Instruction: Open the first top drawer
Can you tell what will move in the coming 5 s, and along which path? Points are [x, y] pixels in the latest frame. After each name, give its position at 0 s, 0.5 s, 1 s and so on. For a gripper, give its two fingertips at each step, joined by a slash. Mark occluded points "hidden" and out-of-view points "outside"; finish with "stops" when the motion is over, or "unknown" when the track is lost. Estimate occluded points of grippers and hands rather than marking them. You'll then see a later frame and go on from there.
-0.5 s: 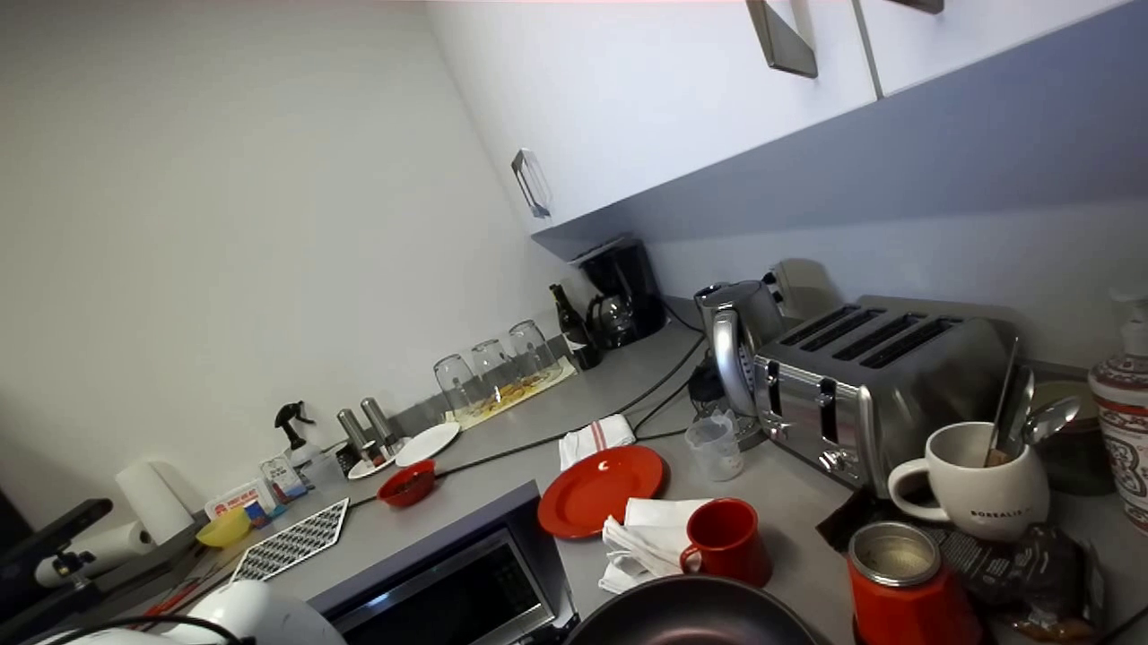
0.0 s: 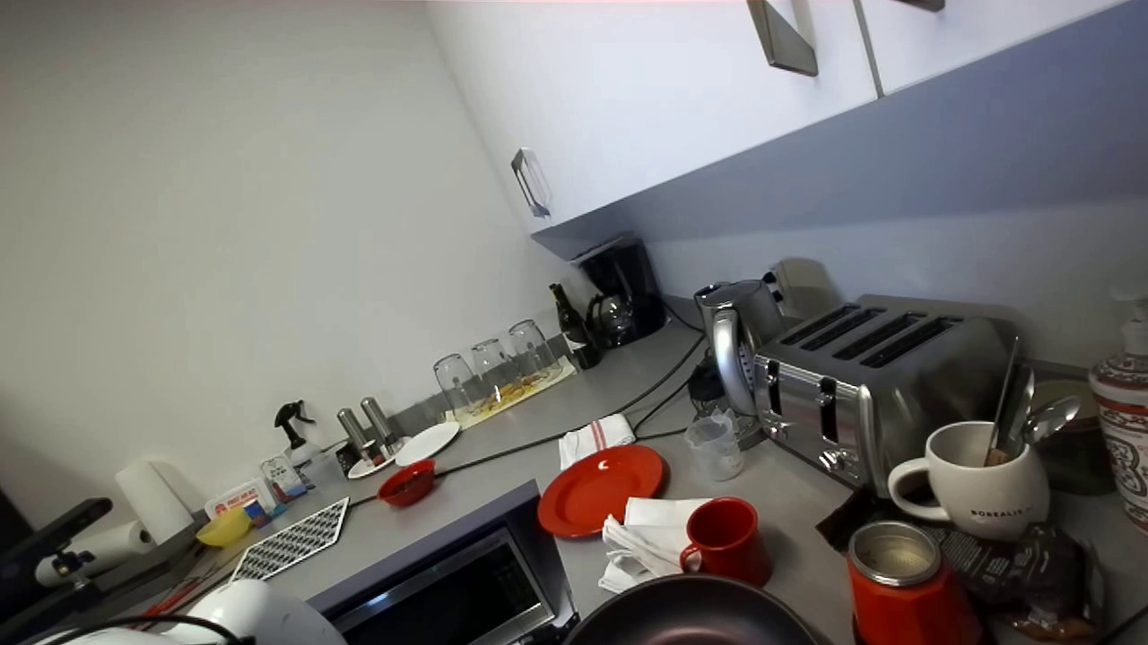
white drawer: hidden hidden hidden hidden hidden hidden [622, 570] [575, 585] [521, 602] [499, 609] [499, 609]
gripper: [577, 612]/[582, 617] [577, 612]/[582, 617] [581, 609]/[585, 615] [579, 611]/[583, 616] [572, 616]/[576, 621] [569, 618]/[573, 623] [561, 622]/[565, 627] outside outside outside outside

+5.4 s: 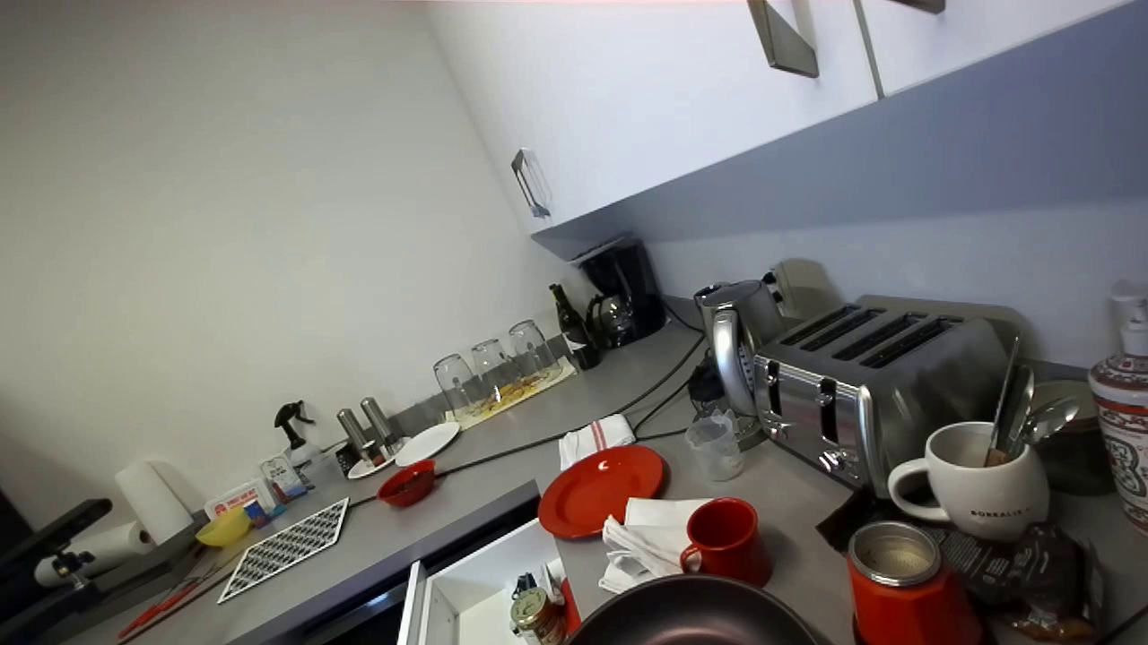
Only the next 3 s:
gripper: outside outside outside outside outside [244, 640]/[226, 627] [97, 611]/[65, 599]

